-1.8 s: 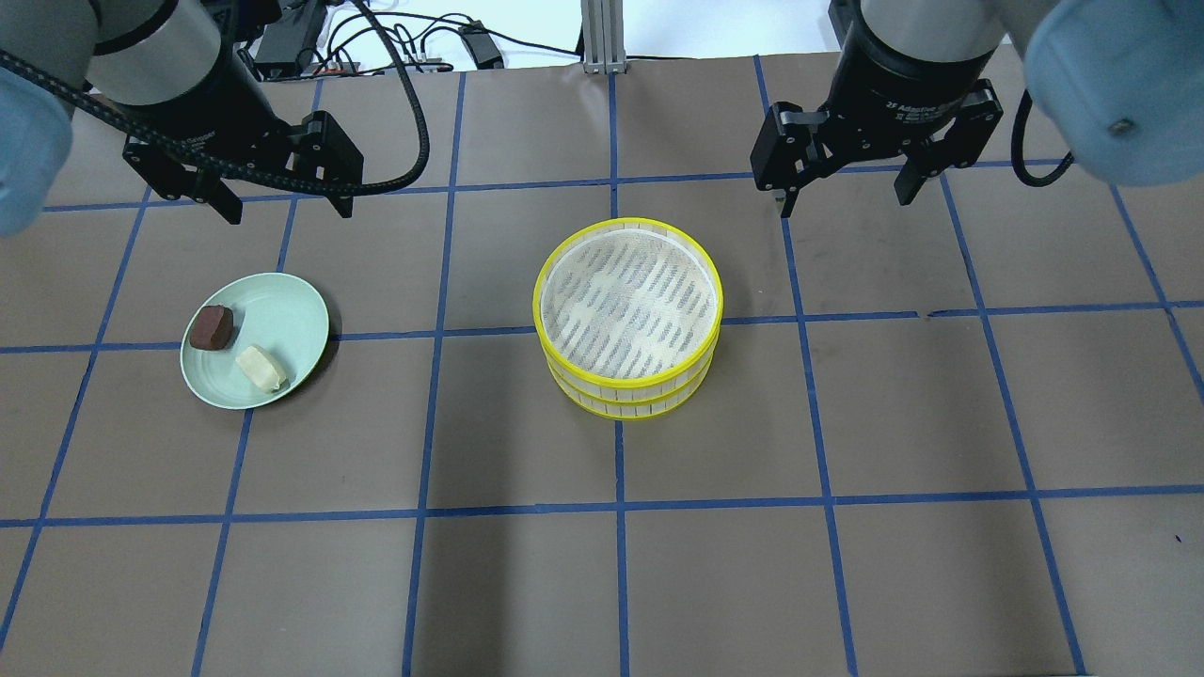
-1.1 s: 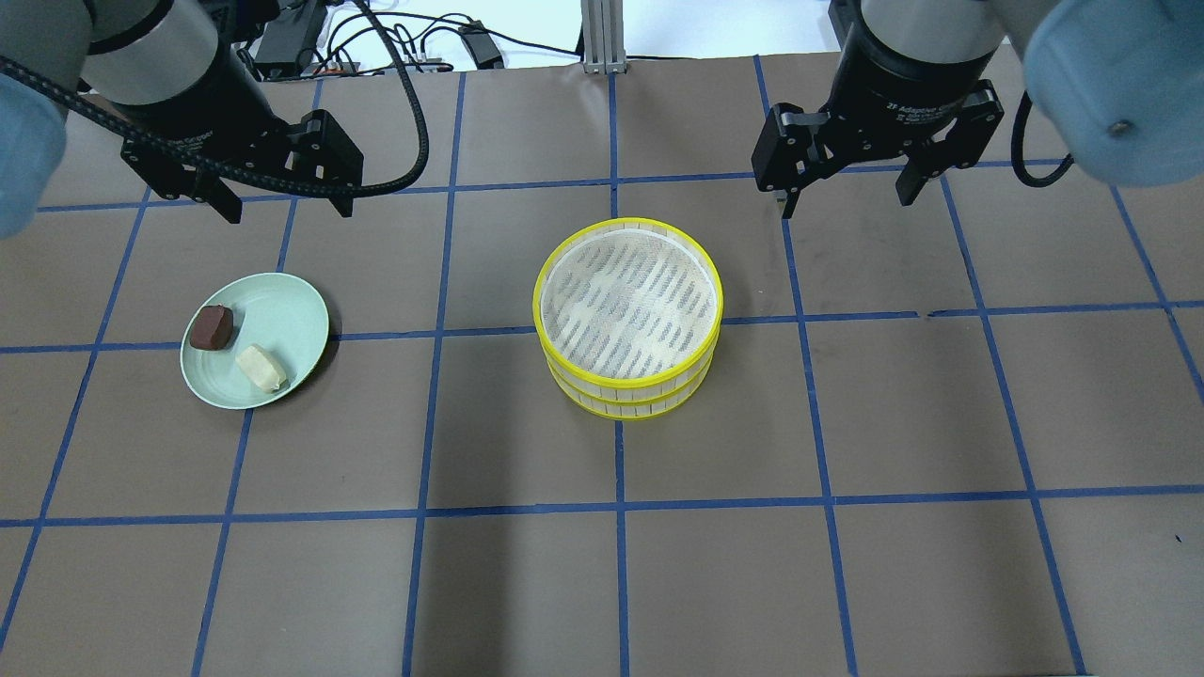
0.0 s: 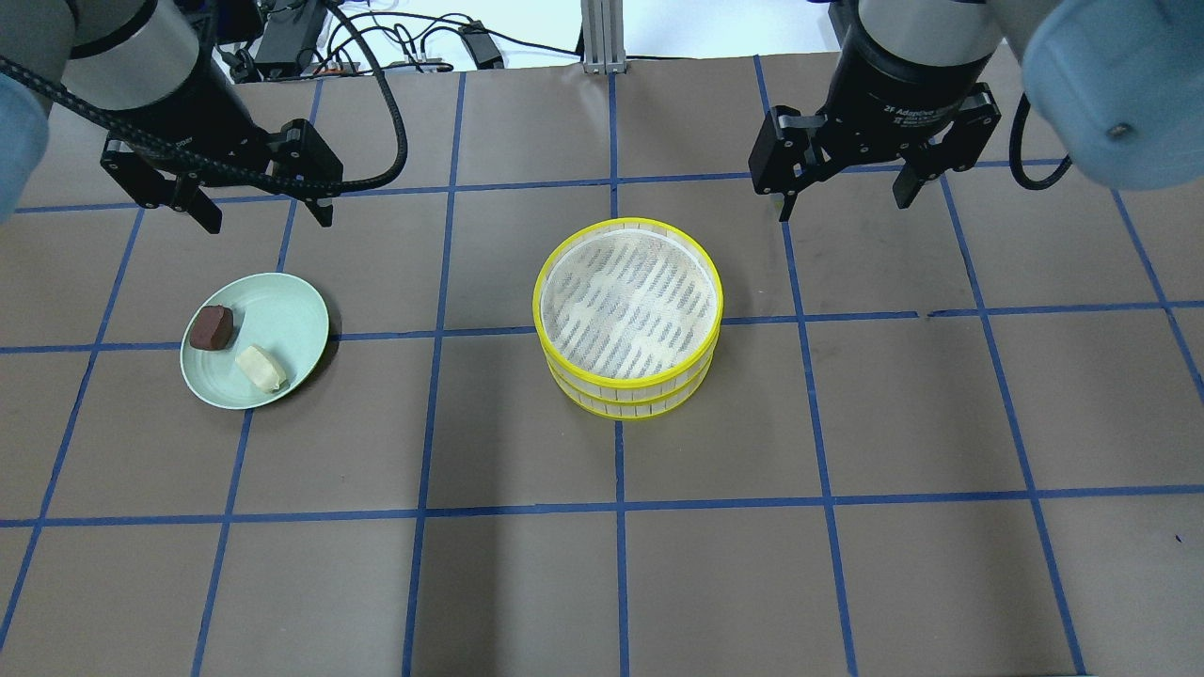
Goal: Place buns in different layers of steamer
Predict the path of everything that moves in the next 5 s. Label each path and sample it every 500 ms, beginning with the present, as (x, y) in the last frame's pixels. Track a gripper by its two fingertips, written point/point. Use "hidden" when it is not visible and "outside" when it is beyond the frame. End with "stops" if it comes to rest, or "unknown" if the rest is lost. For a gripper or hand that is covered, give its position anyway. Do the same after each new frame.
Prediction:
white bun: (262, 369) (262, 369) (262, 369) (262, 369) (262, 369) (262, 369) (258, 365) (257, 322) (284, 258) (432, 244) (542, 258)
yellow-rimmed steamer layer: (628, 308) (628, 308) (628, 308) (628, 308) (628, 308) (631, 310) (638, 297) (703, 280) (796, 270) (816, 283) (826, 292)
robot's left gripper: (224, 226)/(325, 219) (175, 255)/(267, 247) (180, 289)/(260, 282) (202, 332)/(273, 320) (214, 355)/(282, 344) (226, 361)/(287, 351) (254, 362)/(267, 360) (231, 314)/(237, 313) (273, 243)/(278, 242) (416, 229)/(421, 227) (536, 249)/(540, 247)
robot's right gripper: (784, 210)/(894, 199) (784, 211)/(894, 200) (759, 194)/(860, 187) (703, 261)/(781, 253) (695, 297)/(763, 291) (718, 299)/(739, 297) (730, 287)/(737, 287) (798, 249)/(806, 248) (916, 244)/(926, 242) (932, 254)/(941, 253) (941, 262)/(950, 260)

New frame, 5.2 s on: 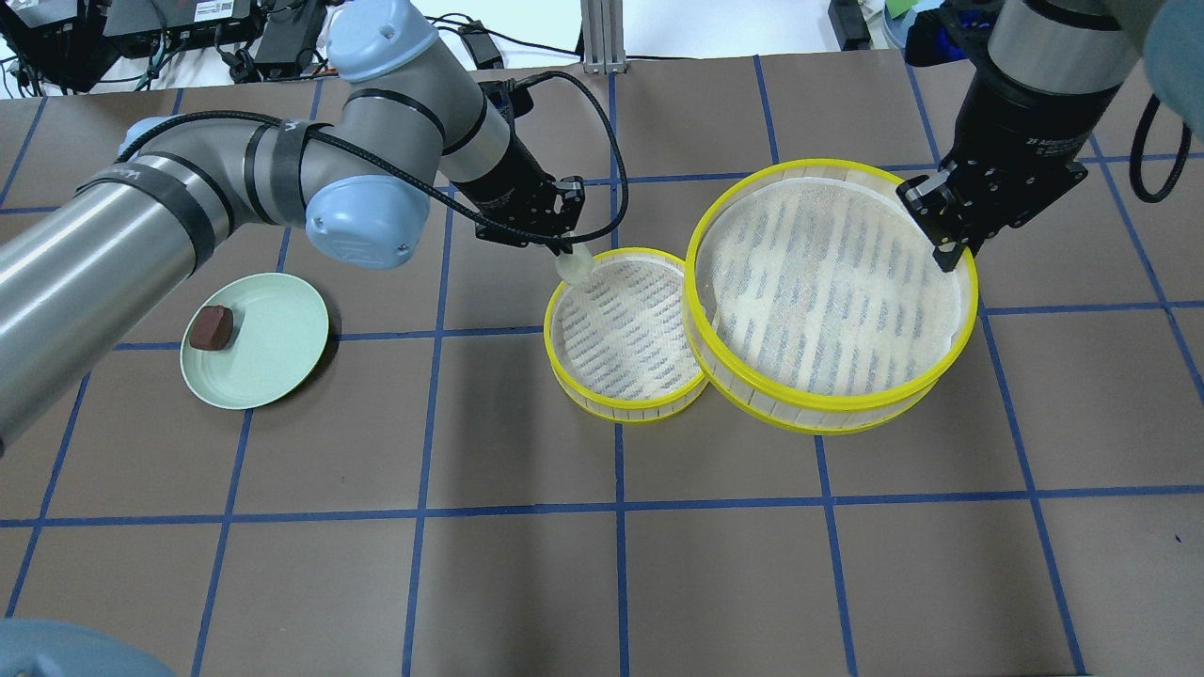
white bun: (574, 263) (594, 292) (579, 313) (576, 312) (576, 312) hidden hidden hidden hidden hidden hidden
yellow-rimmed steamer layer: (830, 295) (838, 297) (836, 294) (780, 272) (689, 264) (640, 293) (635, 299) (630, 305) stops
robot's left gripper: (563, 251)/(568, 249) (602, 280)/(608, 278) (572, 285)/(628, 268) (484, 246)/(554, 229) (326, 231)/(398, 223) (187, 260)/(256, 264) (164, 303)/(231, 311) (174, 315)/(238, 324) (181, 315)/(243, 324) (191, 320)/(247, 328) (213, 325)/(229, 327)
robot's right gripper: (945, 262)/(955, 261) (954, 263)/(963, 261) (953, 263)/(962, 261) (911, 243)/(920, 242) (773, 245)/(780, 244) (737, 273)/(744, 272) (728, 273)/(735, 272) (722, 281)/(729, 280) stops

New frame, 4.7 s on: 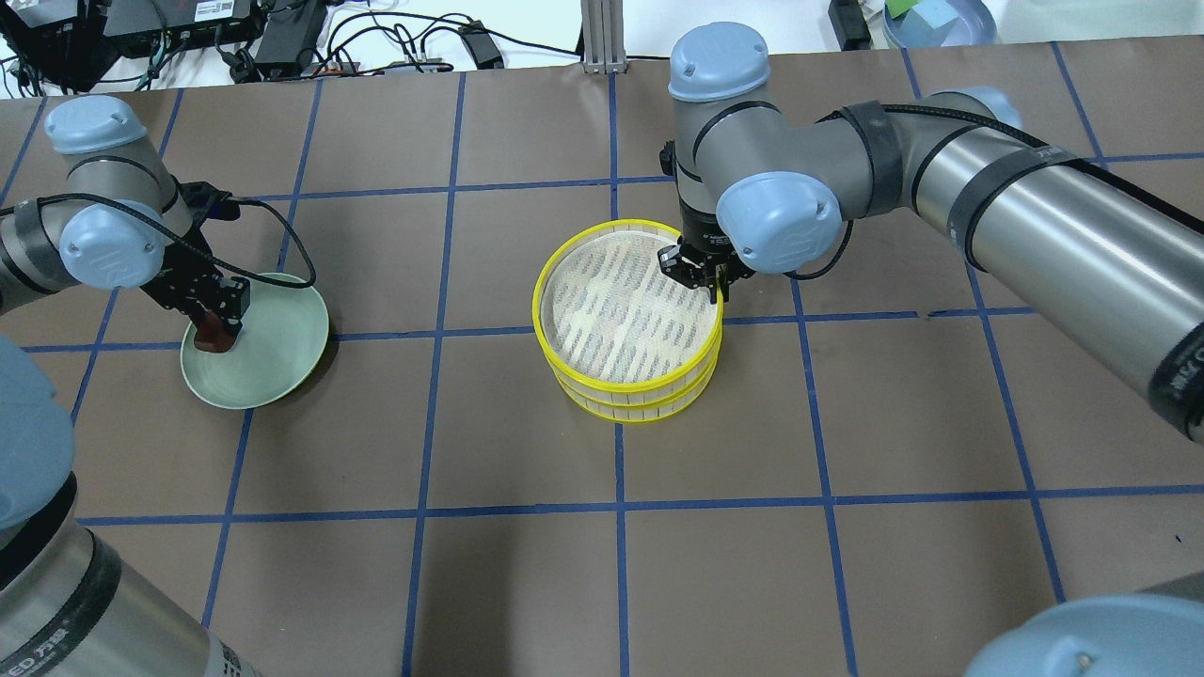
brown bun: (214, 331) (227, 304) (240, 277) (284, 250) (338, 233) (393, 225) (480, 232) (582, 243) (616, 254) (619, 260) (619, 264)
robot's left gripper: (201, 324)/(242, 330) (212, 313)/(222, 315) (233, 274)/(242, 275) (285, 244)/(292, 244) (337, 223)/(345, 223) (387, 214)/(395, 213) (485, 221)/(493, 218) (589, 236)/(597, 234) (600, 249)/(643, 234) (549, 236)/(621, 210) (416, 186)/(494, 171)
robot's right gripper: (720, 292)/(727, 291) (719, 288)/(726, 287) (720, 285)/(727, 284) (719, 285)/(726, 284) (722, 288)/(728, 287) (711, 285)/(740, 280) (709, 224)/(796, 210) (739, 198)/(845, 182) (760, 184)/(869, 172) (778, 181)/(888, 171) (778, 181)/(889, 171)

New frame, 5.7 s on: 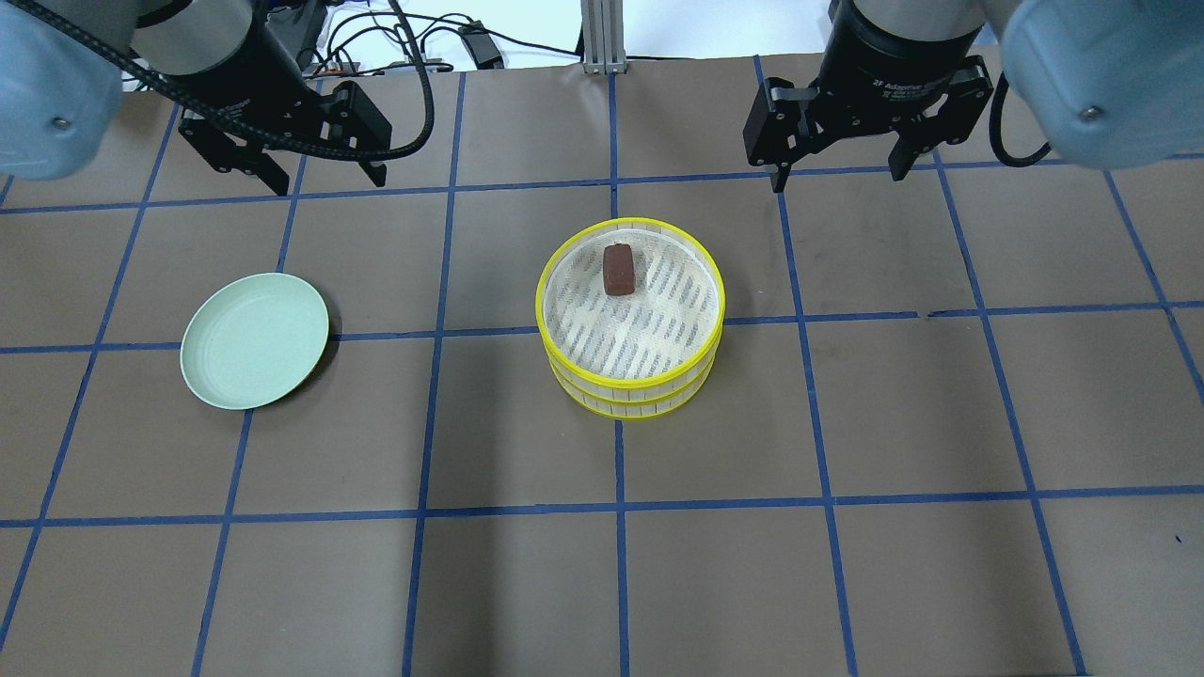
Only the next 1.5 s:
robot's left gripper: (272, 196)/(363, 188) (238, 210)/(333, 206) (224, 209)/(321, 205) (215, 222)/(311, 216)

